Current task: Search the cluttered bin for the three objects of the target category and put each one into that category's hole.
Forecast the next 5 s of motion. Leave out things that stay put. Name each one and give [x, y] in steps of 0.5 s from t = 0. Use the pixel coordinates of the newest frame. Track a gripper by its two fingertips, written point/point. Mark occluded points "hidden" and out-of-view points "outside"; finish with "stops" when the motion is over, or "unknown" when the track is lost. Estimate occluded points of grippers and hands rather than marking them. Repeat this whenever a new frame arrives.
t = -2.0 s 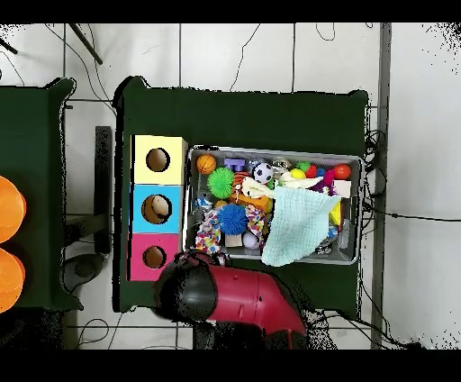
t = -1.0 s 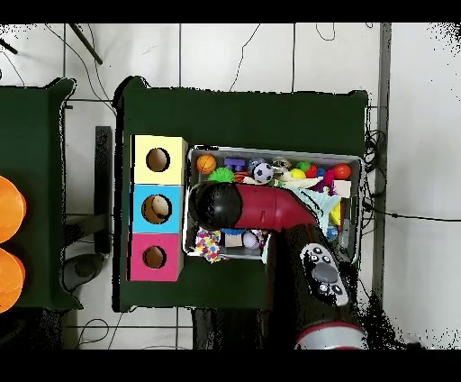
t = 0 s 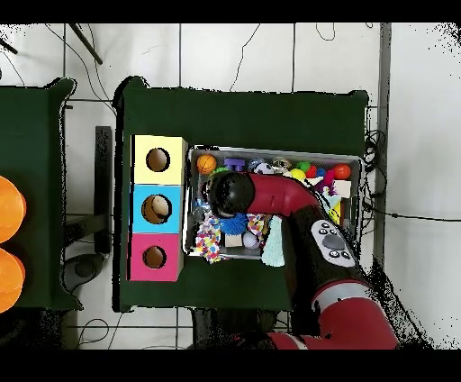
gripper: [215, 191]/[229, 190] [224, 195]/[237, 193] [222, 191]/[235, 190] [219, 189]/[231, 188] [223, 189]/[237, 187] [230, 178]/[244, 176] [232, 167]/[246, 166] [231, 160]/[245, 159] [234, 164]/[248, 162] [248, 177]/[261, 175] [243, 181]/[256, 179]

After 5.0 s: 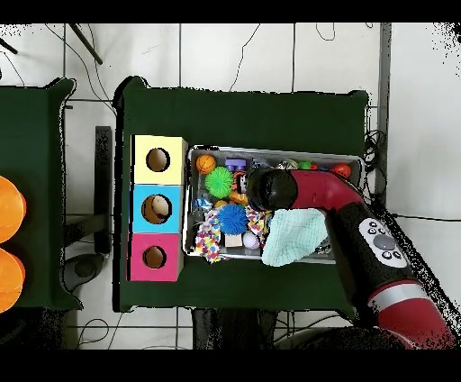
cream cloth: hidden hidden [274, 185] [270, 185] [267, 185] [267, 185] [265, 185] [260, 185] [256, 185] stops
small soccer ball: hidden [265, 174] [262, 174] [253, 174] [248, 175] [247, 175] [247, 174] [240, 174] [234, 176] stops
orange striped toy tiger: [241, 182] [240, 182] [239, 182] [233, 182] [230, 182] [230, 182] [228, 181] [218, 175] [208, 170] stops
gripper: [243, 180]/[256, 178] [241, 186]/[254, 183] [237, 188]/[250, 185] [231, 188]/[244, 185] [232, 186]/[232, 186] [232, 186]/[232, 186] [234, 184]/[234, 184] [230, 182]/[230, 182] [229, 188]/[229, 188] [220, 207]/[235, 202] [220, 213]/[235, 209]

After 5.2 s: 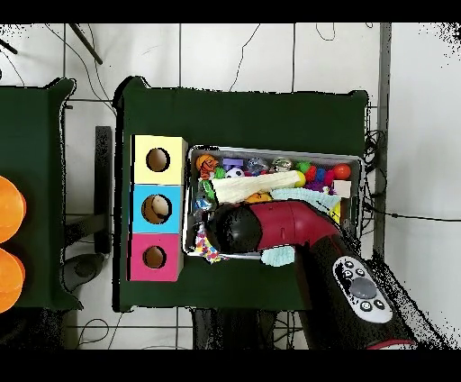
gripper: [217, 215]/[232, 211] [206, 206]/[220, 201] [201, 184]/[215, 179] [199, 166]/[213, 162] [197, 156]/[212, 152] [197, 159]/[211, 155] [200, 161]/[213, 157] [212, 160]/[226, 157] [214, 158]/[228, 155] [210, 164]/[223, 161] [207, 166]/[221, 163]

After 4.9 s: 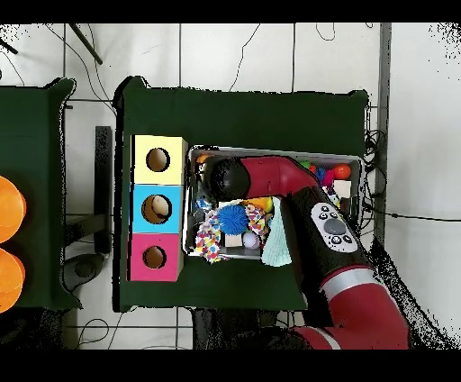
orange striped toy tiger: [204, 171] [204, 171] [204, 172] [204, 173] [204, 176] [204, 180] [204, 183] [203, 186] [202, 188] stops
gripper: [208, 167]/[221, 163] [205, 165]/[219, 162] [203, 166]/[216, 163] [202, 168]/[215, 165] [203, 167]/[216, 164] [211, 168]/[217, 166] [214, 171]/[214, 171] [215, 175]/[215, 175] [215, 177]/[215, 177] [215, 181]/[215, 181] [218, 188]/[218, 188]

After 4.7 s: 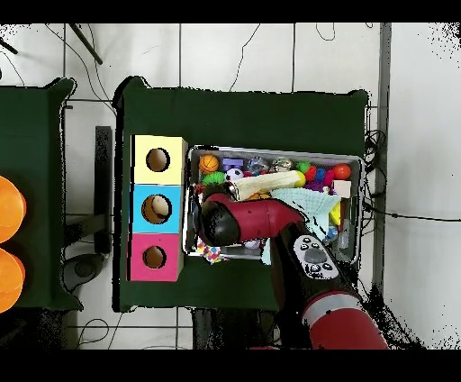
gripper: [216, 184]/[216, 184] [219, 190]/[219, 190] [218, 196]/[223, 194] [214, 196]/[228, 193] [211, 197]/[225, 194] [199, 198]/[213, 193] [194, 198]/[207, 193] [194, 197]/[207, 193] [194, 197]/[207, 193] [192, 202]/[205, 205] [202, 210]/[212, 220]

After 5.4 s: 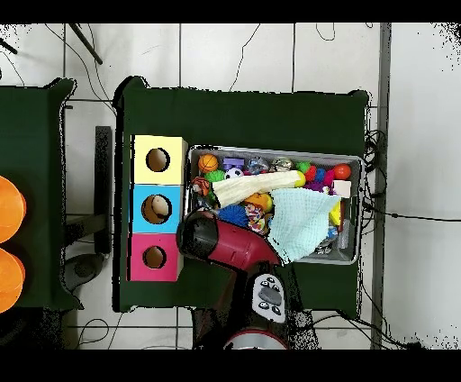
polka dot cloth: [219, 234] [219, 234] [218, 233] [216, 232] [214, 229] [213, 227] stops
gripper: [210, 215]/[220, 226] [208, 228]/[217, 238] [203, 222]/[212, 233] [206, 212]/[215, 223] [207, 205]/[216, 215] [206, 206]/[216, 216] [205, 201]/[214, 211] [203, 193]/[213, 203] stops

